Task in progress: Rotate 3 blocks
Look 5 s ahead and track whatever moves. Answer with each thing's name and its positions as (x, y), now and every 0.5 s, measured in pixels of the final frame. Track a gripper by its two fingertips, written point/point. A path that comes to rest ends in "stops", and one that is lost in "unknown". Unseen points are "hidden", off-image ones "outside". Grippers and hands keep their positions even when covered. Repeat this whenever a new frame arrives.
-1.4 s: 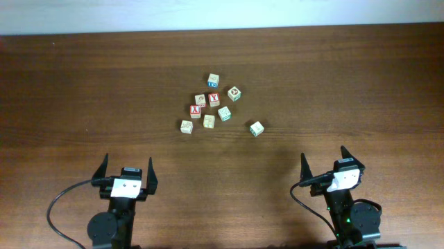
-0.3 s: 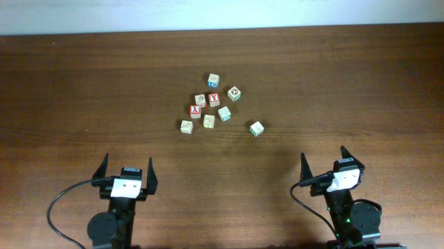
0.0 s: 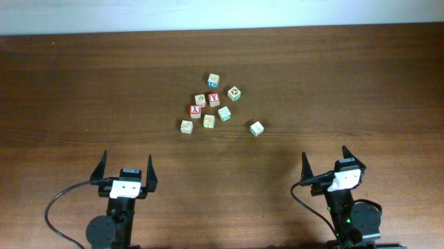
wooden block with green print: (257, 129) (257, 129) (257, 129) (256, 129) (256, 130) (259, 156) (263, 154) stops
wooden block with teal print: (224, 113) (224, 113) (224, 113) (224, 113) (224, 113) (224, 113) (224, 113) hidden hidden (248, 151) (248, 151)
robot's left gripper: (106, 152)/(147, 156) (109, 140)/(151, 149) (108, 83)/(149, 96) (120, 79)/(153, 86) stops
robot's right gripper: (305, 153)/(341, 146) (310, 149)/(350, 140) (283, 122)/(315, 104) (249, 108)/(272, 104) (249, 124)/(262, 131) (254, 155)/(262, 154) (241, 115)/(258, 112) (218, 114)/(227, 110) (235, 104)/(242, 103) (242, 150)/(255, 151) (200, 113)/(218, 112)

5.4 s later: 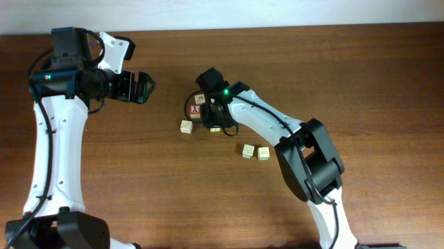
wooden block with green print: (263, 154) (263, 154) (262, 154) (254, 154) (250, 154) (250, 154) (249, 154) (247, 154) (241, 155) stops
wooden block with teal print: (248, 151) (251, 152) (251, 153) (244, 153) (240, 154) (240, 154) (239, 154) (236, 154) (230, 155) stops
wooden block with yellow print: (215, 126) (227, 141) (237, 153) (233, 153) (229, 154) (229, 154) (227, 154) (225, 154) stops
robot's left gripper: (120, 78)/(153, 85) (120, 78)/(153, 85) (120, 78)/(153, 85) (120, 78)/(153, 85) (120, 78)/(153, 85) (120, 78)/(153, 85) (120, 78)/(153, 85) (119, 75)/(153, 82) (177, 120)/(177, 120) (210, 153)/(210, 153) (214, 155)/(214, 155)
robot's right gripper: (210, 122)/(218, 122) (231, 150)/(243, 150) (274, 143)/(286, 144) (259, 154)/(270, 154) (241, 142)/(246, 142) (241, 145)/(246, 145) (276, 123)/(281, 124) (254, 154)/(258, 154) (261, 143)/(264, 144) (255, 152)/(257, 152) (255, 156)/(256, 156)

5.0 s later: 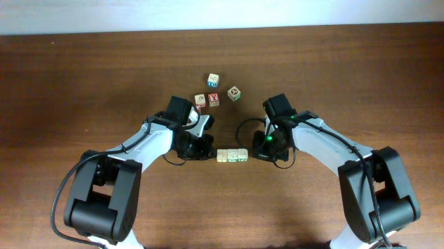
wooden block with green print: (243, 155) (243, 155) (241, 155) (229, 148) (221, 148) stops
wooden block with teal print: (232, 155) (232, 155) (231, 155) (221, 151) stops
robot's left gripper: (214, 155)/(214, 155) (214, 155)/(214, 155) (213, 155)/(213, 155) (206, 153)/(206, 153) (211, 155)/(211, 155) (107, 97)/(149, 96) (105, 98)/(147, 97) (105, 99)/(147, 97) (104, 102)/(146, 100) (113, 155)/(152, 159) (112, 154)/(151, 159)
robot's right gripper: (255, 156)/(256, 156) (253, 157)/(253, 157) (247, 157)/(247, 157) (234, 149)/(234, 149) (220, 148)/(220, 148) (270, 130)/(310, 123) (331, 115)/(380, 110) (308, 152)/(344, 146) stops

